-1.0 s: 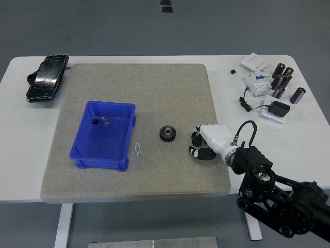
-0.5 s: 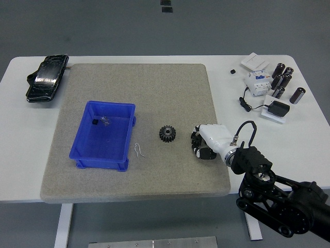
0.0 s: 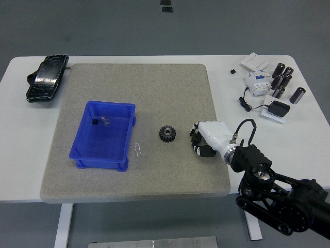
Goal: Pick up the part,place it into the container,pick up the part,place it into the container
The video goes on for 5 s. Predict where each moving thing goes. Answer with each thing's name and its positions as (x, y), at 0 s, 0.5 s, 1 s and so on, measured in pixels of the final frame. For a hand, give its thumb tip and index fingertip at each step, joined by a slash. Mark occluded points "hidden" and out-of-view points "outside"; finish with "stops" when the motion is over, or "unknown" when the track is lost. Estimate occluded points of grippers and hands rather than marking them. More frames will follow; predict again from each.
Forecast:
small black gear: (196, 137) (155, 125) (122, 130) (102, 144) (88, 147) stops
large black gear: (168, 134) hidden (168, 134) (168, 134) (168, 134) (168, 134) (168, 134) (168, 135) (168, 135) (149, 121) (110, 124)
white five-fingered robot hand: (193, 143)/(192, 131) (154, 132)/(151, 120) (120, 137)/(116, 123) (107, 145)/(101, 122) (115, 140)/(112, 112) (148, 142)/(147, 119) (162, 143)/(161, 123) (165, 144)/(166, 126) (165, 144)/(166, 126) (146, 131)/(146, 111) (107, 137)/(105, 113)

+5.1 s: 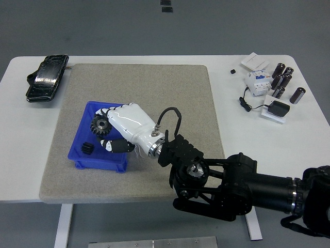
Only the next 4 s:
small black gear: (88, 148) (88, 148) (105, 152) (109, 152) stops
large black gear: (101, 126) (114, 149) (119, 147) stops
white five-fingered robot hand: (99, 139)/(96, 115) (107, 151)/(104, 132) (100, 134)/(103, 103) (165, 94)/(175, 72) (244, 75)/(251, 67) (269, 72)/(272, 64) (274, 71)/(276, 63) (275, 72)/(277, 65) (276, 70)/(279, 64)

